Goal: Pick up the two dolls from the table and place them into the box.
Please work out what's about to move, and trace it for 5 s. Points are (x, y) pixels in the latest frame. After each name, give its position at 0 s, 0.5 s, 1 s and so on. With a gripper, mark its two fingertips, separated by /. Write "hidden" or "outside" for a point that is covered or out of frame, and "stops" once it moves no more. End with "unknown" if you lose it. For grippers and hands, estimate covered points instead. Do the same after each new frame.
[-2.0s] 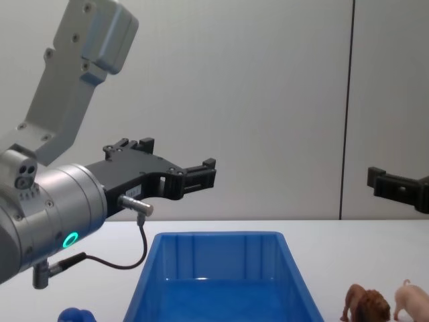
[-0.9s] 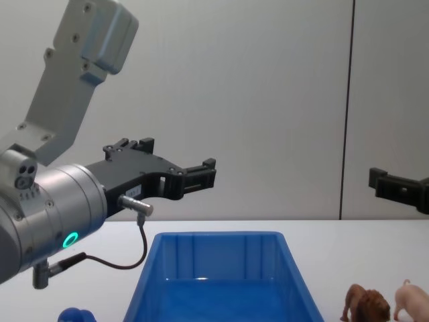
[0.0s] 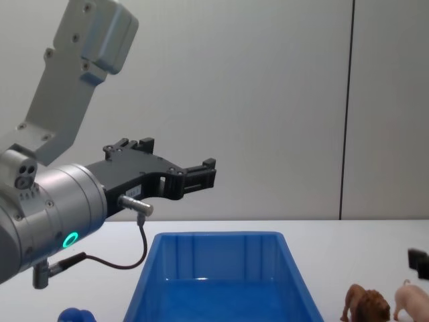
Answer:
pink toy pig: (417, 304) (417, 304) (417, 304) (417, 304) (416, 295) (371, 246) (327, 197) (267, 225) (195, 304) stops
robot's right gripper: (411, 260)/outside (425, 304)/outside outside outside outside (392, 260)/(411, 254) (330, 204)/(348, 197) (247, 213)/(272, 203) (227, 216)/(273, 198) (284, 215)/(333, 196) (323, 251)/(375, 232)

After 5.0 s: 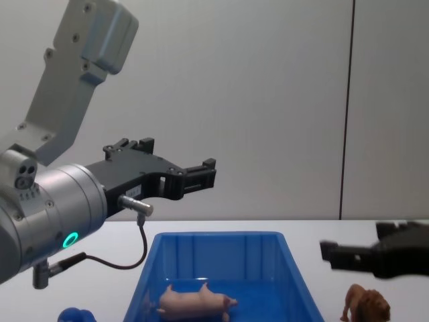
pink toy pig: (195, 304) (195, 304) (195, 304) (195, 304) (195, 304) (195, 304) (196, 302) (201, 294) stops
brown toy lion: (367, 307) (367, 307) (367, 307) (369, 300) (363, 262) (320, 230) (257, 264) (196, 305) stops
robot's left gripper: (150, 147)/(208, 168) (150, 147)/(208, 168) (150, 147)/(208, 168) (150, 147)/(208, 168) (150, 147)/(208, 168) (150, 147)/(208, 168) (150, 147)/(208, 168) (150, 147)/(208, 168) (150, 147)/(208, 168) (139, 151)/(196, 173) (90, 180)/(147, 205)
robot's right gripper: (323, 251)/(375, 232) (345, 300)/(398, 279) outside/(401, 309) (371, 313)/(391, 306) (364, 271)/(383, 264) (320, 206)/(339, 198) (263, 206)/(292, 197) (265, 213)/(312, 201) (323, 222)/(370, 211) (347, 227)/(394, 216) (354, 229)/(402, 217)

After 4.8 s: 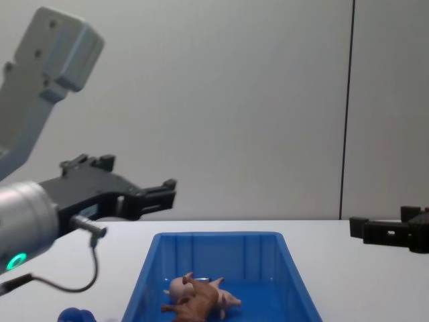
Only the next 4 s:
blue toy figure: (76, 319) (76, 319) hidden hidden (76, 319) (73, 312) (94, 268) (141, 250) (175, 283)
robot's left gripper: (110, 165)/(167, 189) (68, 208)/(125, 233) (48, 258)/(105, 282) (46, 284)/(102, 308) (53, 307)/outside (60, 318)/outside (76, 261)/(96, 270) (142, 208)/(161, 218) (191, 184)/(234, 207)

